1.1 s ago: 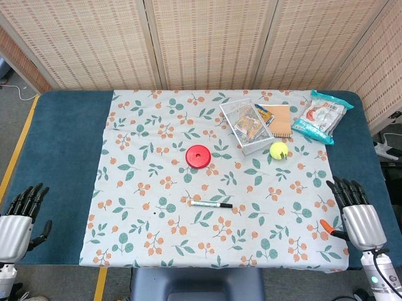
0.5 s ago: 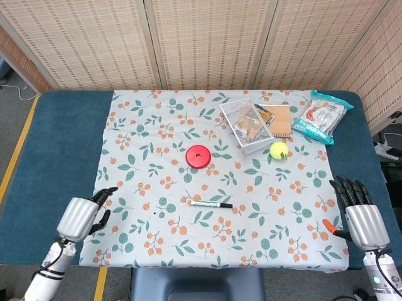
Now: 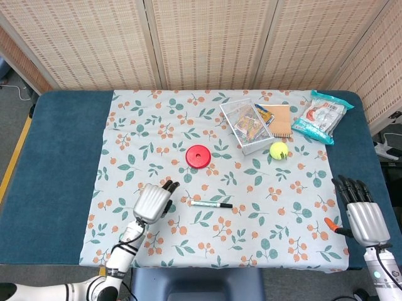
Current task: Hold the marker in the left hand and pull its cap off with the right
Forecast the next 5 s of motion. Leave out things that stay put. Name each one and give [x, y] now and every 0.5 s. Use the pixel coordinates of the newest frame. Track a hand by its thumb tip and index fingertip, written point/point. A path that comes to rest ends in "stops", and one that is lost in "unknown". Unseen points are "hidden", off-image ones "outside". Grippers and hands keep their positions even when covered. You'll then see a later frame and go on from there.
black marker cap: [226, 206] [226, 206] [226, 206] [226, 206] [226, 207] [226, 204] [224, 195] [226, 194] [227, 195] [231, 198] [233, 199]
left robot hand: [171, 201]/[178, 184] [195, 203]/[201, 188] [204, 207]/[208, 194] [202, 206]/[205, 197] [203, 207]/[207, 199] [202, 205]/[206, 197] [197, 200]/[202, 190] [198, 200]/[203, 189] [199, 200]/[204, 190] [202, 203]/[207, 192] [204, 203]/[209, 193]
right robot hand: [325, 219]/[332, 179] [329, 216]/[338, 177] [331, 216]/[340, 176] [331, 216]/[341, 176] [331, 216]/[341, 176] [325, 216]/[334, 177] [287, 211]/[291, 184] [250, 205]/[250, 195] [241, 203]/[241, 194] [241, 202]/[240, 192] [235, 203]/[236, 195]

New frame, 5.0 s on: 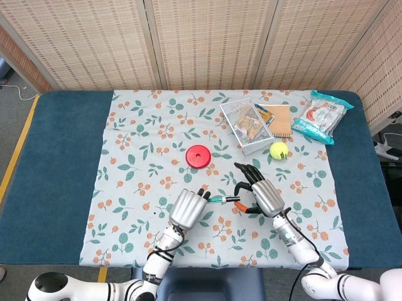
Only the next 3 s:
white and green marker: [212, 201] [212, 200] [212, 197] [205, 195] [189, 195] [179, 192] [178, 186]
black marker cap: [233, 199] [233, 199] [235, 197] [244, 196] [248, 201] [242, 200] [240, 198]
left robot hand: [204, 203]/[209, 193] [204, 202]/[209, 192] [202, 200]/[208, 189] [195, 199]/[200, 188] [179, 200]/[183, 188] [168, 203]/[175, 185] [133, 201]/[140, 174]
right robot hand: [235, 203]/[236, 195] [234, 202]/[236, 196] [236, 199]/[239, 193] [245, 200]/[247, 193] [250, 203]/[250, 195] [249, 203]/[244, 184] [284, 205]/[278, 173]

